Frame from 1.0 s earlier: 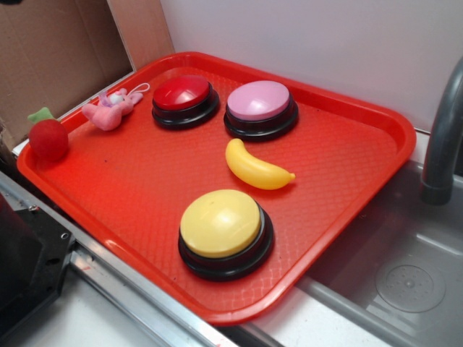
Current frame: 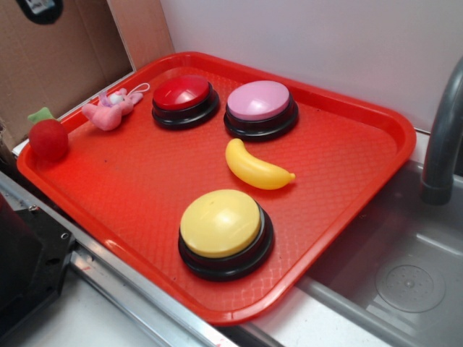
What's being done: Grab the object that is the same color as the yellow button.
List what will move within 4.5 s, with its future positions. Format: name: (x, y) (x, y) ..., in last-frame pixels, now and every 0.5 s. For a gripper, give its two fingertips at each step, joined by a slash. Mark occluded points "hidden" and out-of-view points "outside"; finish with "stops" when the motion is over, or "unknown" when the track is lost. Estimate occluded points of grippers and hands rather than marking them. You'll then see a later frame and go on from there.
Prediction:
yellow toy banana: (256, 170) (256, 170) (256, 170) (256, 170) (256, 170) (269, 164) (277, 159) (226, 126) (174, 94) (133, 68)
robot's right gripper: outside/(59, 14) (102, 2)/(87, 34) (158, 39)/(131, 82) (215, 85)/(177, 130) (258, 115)/(220, 155) (285, 142)/(248, 179) (283, 152)/(256, 178) (268, 144)/(247, 167) (203, 100)/(196, 121) (125, 71)/(138, 89)

